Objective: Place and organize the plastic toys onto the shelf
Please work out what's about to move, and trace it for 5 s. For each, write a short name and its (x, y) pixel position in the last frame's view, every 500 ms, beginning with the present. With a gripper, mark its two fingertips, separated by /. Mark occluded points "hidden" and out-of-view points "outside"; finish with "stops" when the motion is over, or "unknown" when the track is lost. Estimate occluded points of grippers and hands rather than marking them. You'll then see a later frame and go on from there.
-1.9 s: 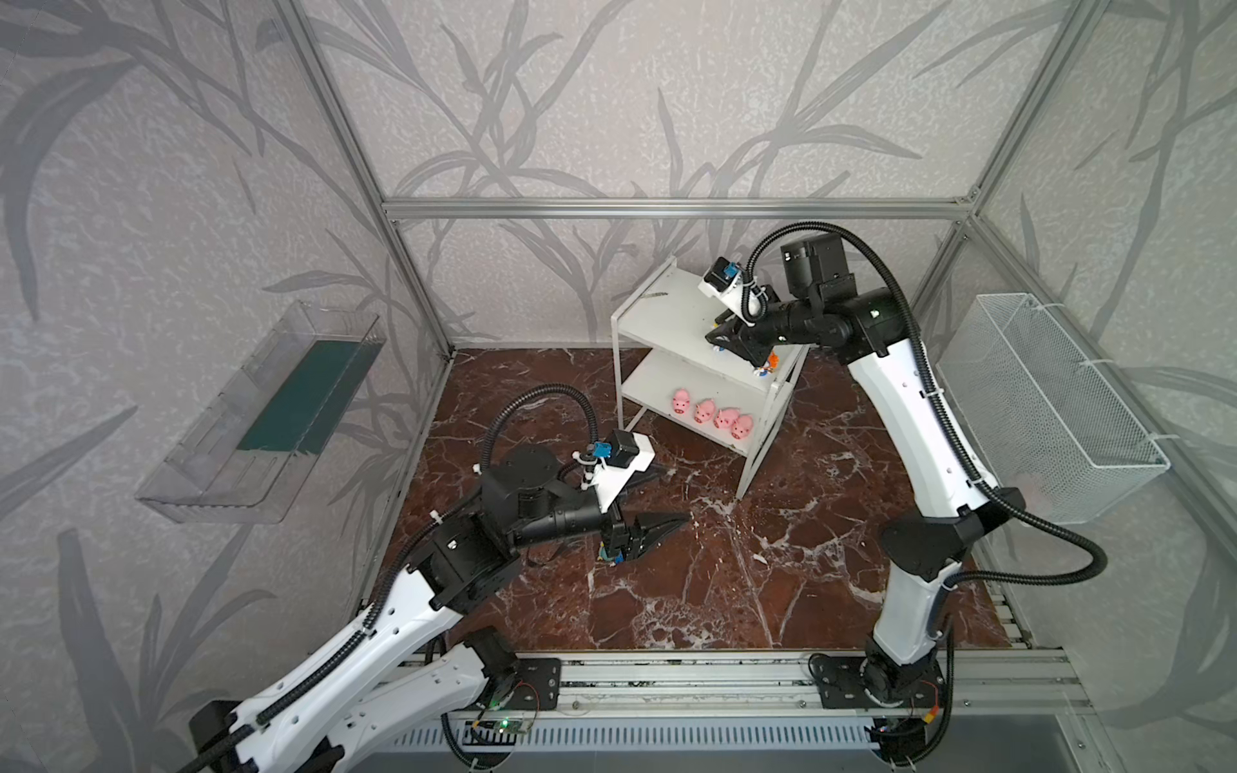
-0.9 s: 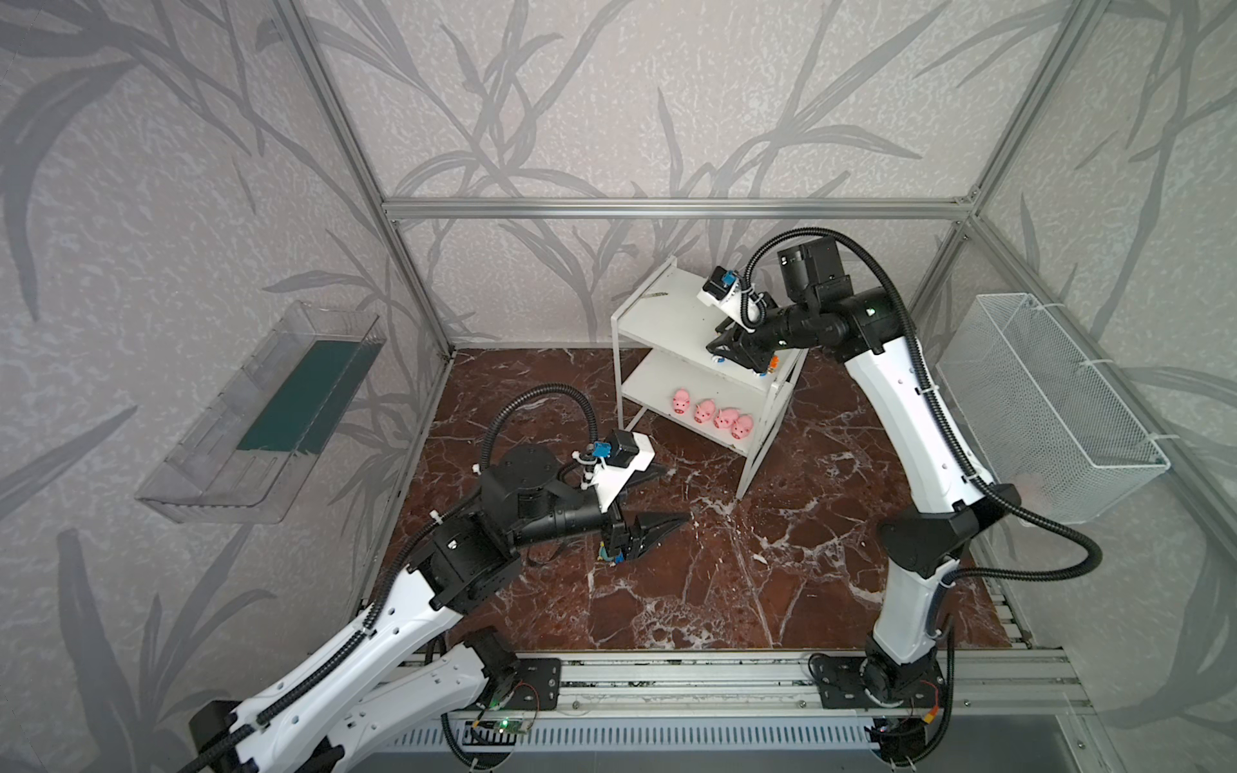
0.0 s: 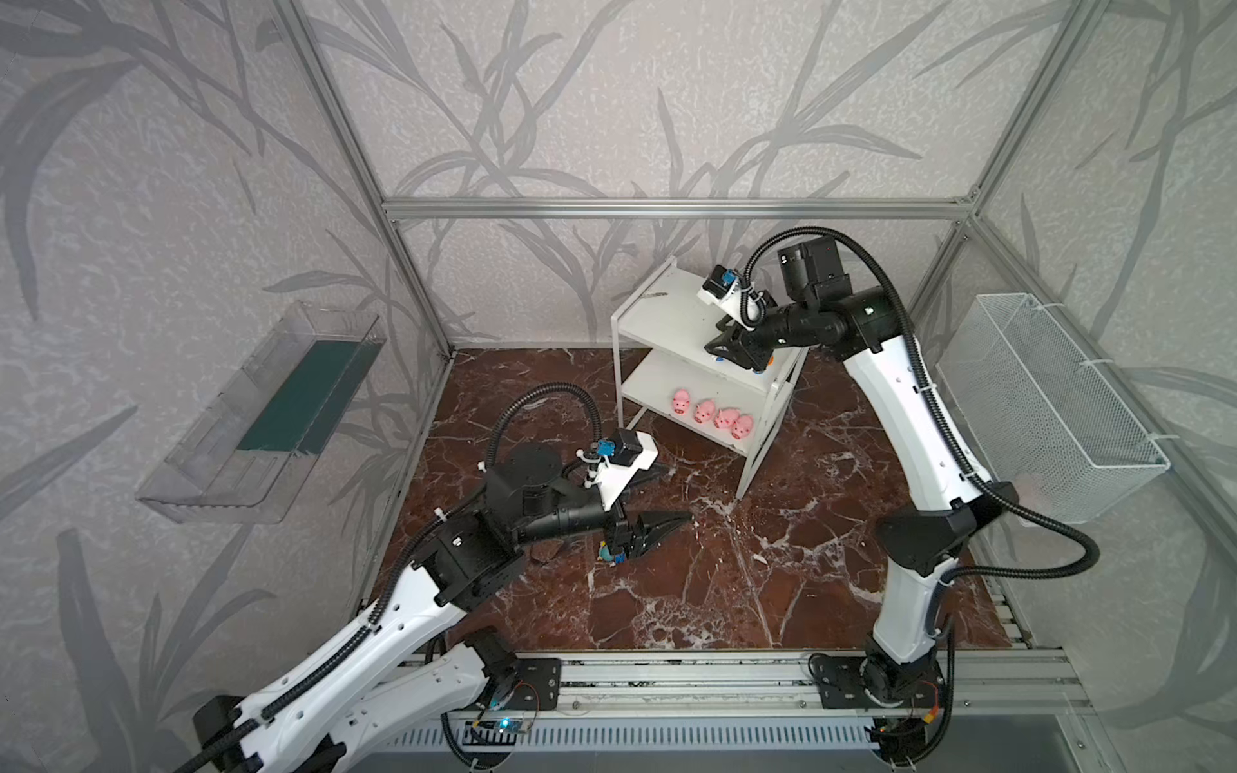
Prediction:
brown-headed figurine: hidden hidden (640, 541) (640, 541) (635, 542) (635, 542) (631, 543) (622, 546) (614, 550) (602, 558) (595, 564)
blue and green figurine: (611, 555) (611, 555) (611, 555) (611, 555) (611, 555) (611, 555) (611, 555) (608, 556) (602, 560) (589, 570) (583, 574)
left gripper: (692, 512)/(671, 468) (692, 512)/(671, 466) (634, 491)/(590, 466) (613, 498)/(560, 478) (607, 502)/(551, 482) (615, 502)/(563, 480) (623, 504)/(573, 479) (624, 507)/(577, 481) (617, 510)/(569, 483) (610, 510)/(560, 485) (593, 502)/(539, 484)
right gripper: (705, 348)/(723, 329) (709, 342)/(733, 317) (703, 472)/(731, 446) (668, 521)/(678, 500) (645, 543)/(649, 524) (638, 544)/(644, 526) (633, 548)/(637, 529) (624, 553)/(627, 534) (615, 558)/(615, 540) (603, 568)/(602, 549) (598, 573)/(598, 555)

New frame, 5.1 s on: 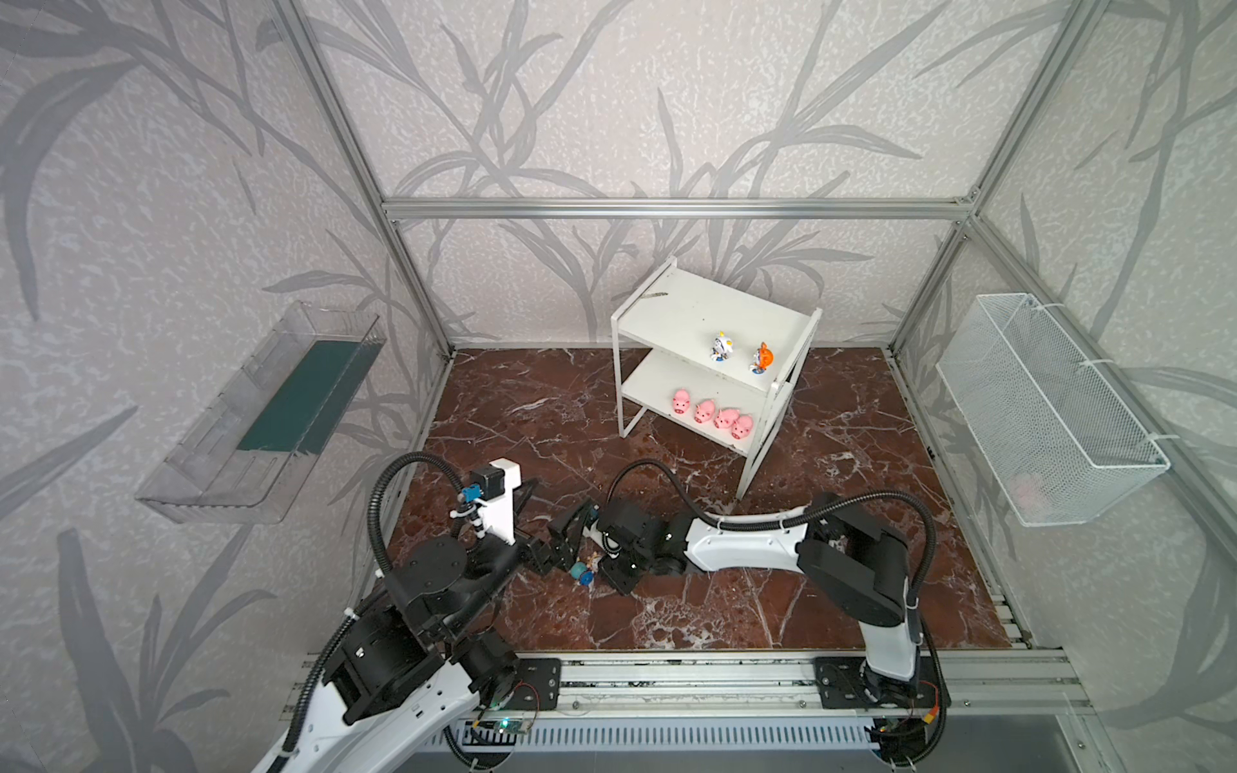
brown-headed figurine: (593, 564) (622, 544) (653, 511) (663, 496) (667, 493) (671, 489) (674, 477) (678, 465) (682, 399) (689, 353) (686, 344)
left gripper: (590, 501)/(534, 483) (615, 505)/(566, 481) (647, 508)/(612, 487) (663, 505)/(638, 489) (669, 499)/(652, 485) (675, 493)/(665, 481) (678, 480)/(669, 468) (682, 467)/(672, 455) (689, 397)/(678, 387) (699, 351)/(686, 341) (696, 342)/(682, 335)
right gripper: (597, 574)/(597, 557) (626, 553)/(630, 541) (655, 523)/(663, 512) (663, 510)/(672, 501) (666, 507)/(675, 498) (669, 504)/(678, 495) (672, 512)/(691, 491) (674, 519)/(703, 487) (720, 543)/(761, 510) (763, 545)/(809, 518) (766, 543)/(812, 518)

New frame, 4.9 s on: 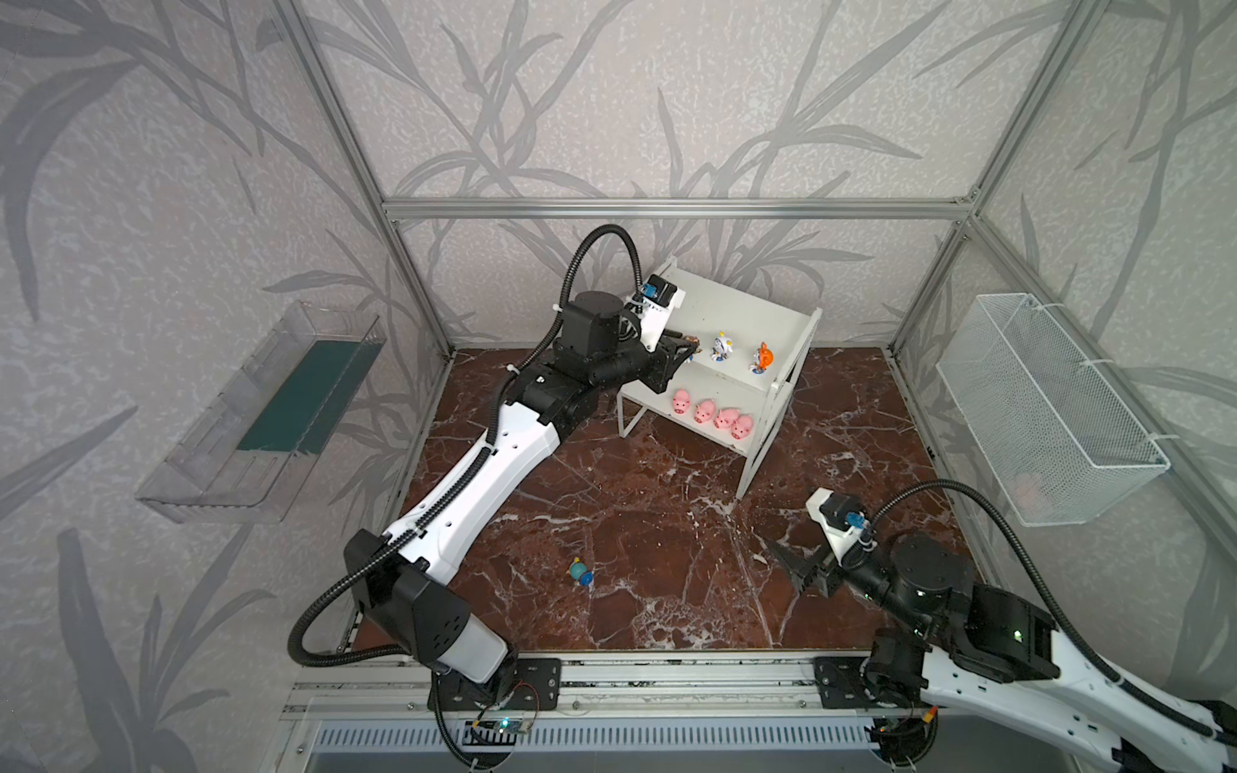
left gripper: (698, 346)/(684, 338) (693, 335)/(679, 327) (696, 338)/(682, 330) (697, 338)/(682, 329) (696, 338)/(673, 326) (670, 335)/(645, 330) (577, 437)/(547, 452) (544, 476)/(516, 497) (542, 479)/(515, 501) (546, 479)/(518, 499) (554, 477)/(525, 495)
right gripper: (765, 543)/(812, 518) (767, 543)/(812, 518) (767, 541)/(812, 518) (767, 541)/(812, 518) (760, 544)/(804, 519) (725, 558)/(764, 525) (645, 581)/(668, 548) (593, 586)/(606, 559) (581, 582)/(590, 563) (593, 582)/(601, 568) (628, 594)/(636, 579)

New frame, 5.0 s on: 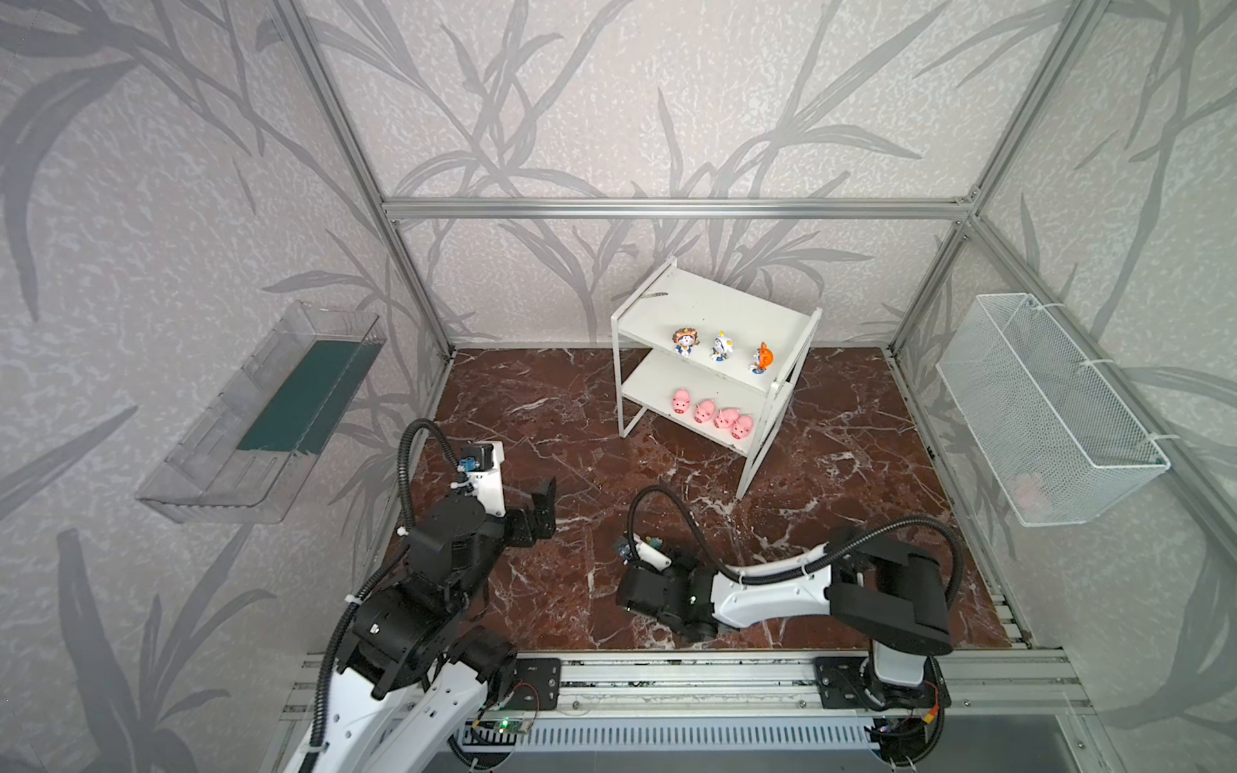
blue and green figurine: hidden (647, 578) (647, 578) (647, 578) (648, 574) (654, 552) (670, 508) (673, 487) (678, 480) (674, 489) hidden
left gripper: (555, 477)/(526, 495) (560, 473)/(534, 491) (564, 474)/(535, 491) (564, 478)/(535, 493) (570, 480)/(539, 492) (606, 485)/(565, 480) (647, 498)/(606, 480) (678, 506)/(648, 483) (691, 490)/(667, 473) stops
right gripper: (630, 595)/(638, 580) (651, 589)/(659, 570) (671, 586)/(671, 557) (654, 594)/(658, 566) (649, 583)/(655, 568) (657, 562)/(664, 549) (670, 521)/(680, 509) (671, 502)/(682, 494) (677, 497)/(687, 488) (672, 504)/(683, 493) (671, 506)/(682, 494)

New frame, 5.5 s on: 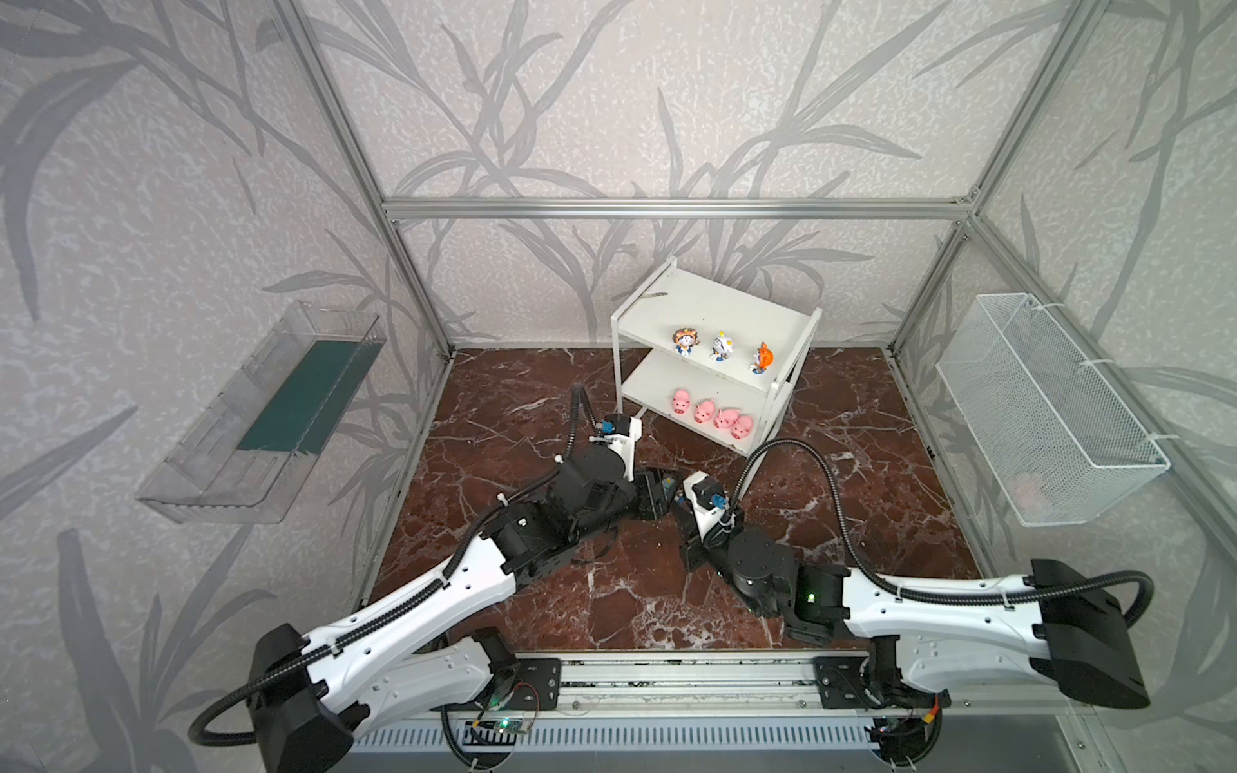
left gripper: (680, 489)/(667, 475) (679, 486)/(667, 475) (672, 453)/(661, 442) (663, 409)/(652, 397) (667, 346)/(655, 338) (669, 311)/(657, 305) (667, 311)/(654, 305) (667, 313)/(653, 307) (670, 312)/(652, 306) (674, 308)/(648, 301) (655, 311)/(627, 305)
right gripper: (671, 506)/(682, 493) (669, 508)/(688, 490) (676, 521)/(707, 498) (686, 538)/(729, 509) (729, 555)/(776, 501) (751, 562)/(799, 501) (752, 562)/(800, 501) (753, 562)/(801, 500) (757, 556)/(804, 494) (760, 553)/(806, 491) (767, 537)/(813, 488)

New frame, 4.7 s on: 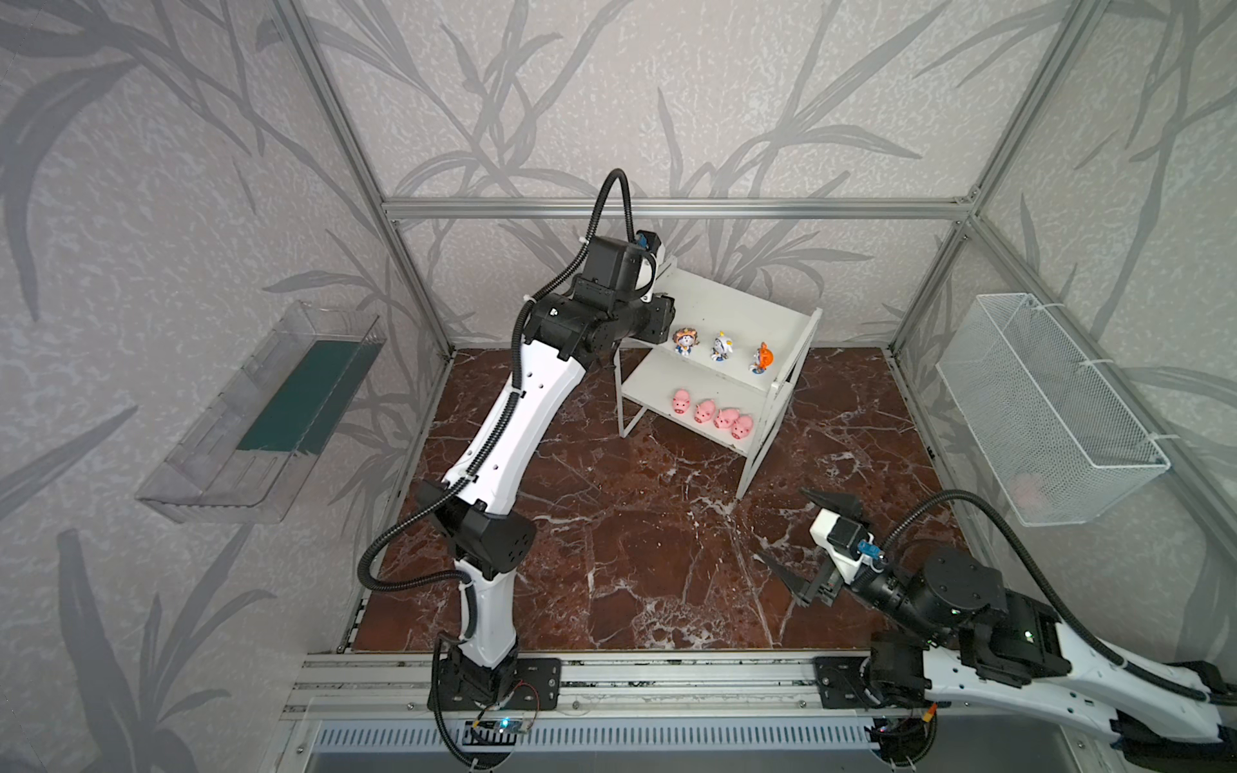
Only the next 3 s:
left gripper: (677, 305)/(646, 298) (637, 316)/(611, 311) (589, 341)/(568, 336) (530, 388)/(514, 378) (487, 427)/(472, 415) (507, 438)/(472, 429) (527, 448)/(472, 444)
right gripper: (760, 553)/(806, 491) (773, 524)/(819, 486) (784, 494)/(828, 468) (793, 462)/(831, 431) (800, 438)/(835, 406) (798, 447)/(845, 425) (797, 455)/(854, 444)

